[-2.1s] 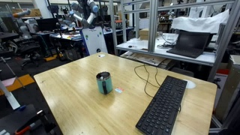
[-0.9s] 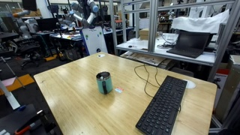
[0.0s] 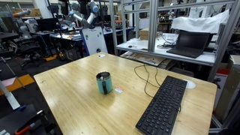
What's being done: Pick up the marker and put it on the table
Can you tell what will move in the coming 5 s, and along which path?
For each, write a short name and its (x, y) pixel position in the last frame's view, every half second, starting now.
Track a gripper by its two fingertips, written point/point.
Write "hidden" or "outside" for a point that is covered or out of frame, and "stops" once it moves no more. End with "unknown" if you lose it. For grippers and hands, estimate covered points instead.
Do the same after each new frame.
robot gripper: (66, 13)/(85, 14) (80, 23)/(96, 22) (82, 23)/(98, 22) (88, 30)/(103, 27) (95, 42)/(109, 37) (97, 53)/(108, 48) (96, 60)/(105, 56) (98, 66)/(105, 62) (99, 71)/(104, 68) (98, 74)/(103, 71) (98, 76)/(103, 74)

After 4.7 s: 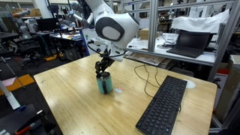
black and white marker: (105, 83) (105, 83) (105, 83) (105, 83) (105, 75) (102, 59) (106, 60) (115, 70) (121, 76) (120, 89) (122, 96)
robot gripper: (97, 74)/(103, 72) (99, 78)/(102, 75) (99, 79)/(102, 77) (100, 78)/(102, 77) (101, 70)/(102, 69) (97, 54)/(99, 52) (100, 54)/(102, 54) (110, 63)/(113, 63) (117, 70)/(120, 69) (117, 83)/(120, 83) (118, 90)/(121, 90)

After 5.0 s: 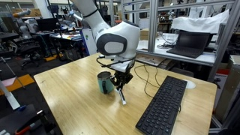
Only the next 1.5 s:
robot gripper: (118, 90)/(121, 90) (114, 88)/(124, 86) (112, 73)/(126, 69) (101, 57)/(115, 53)

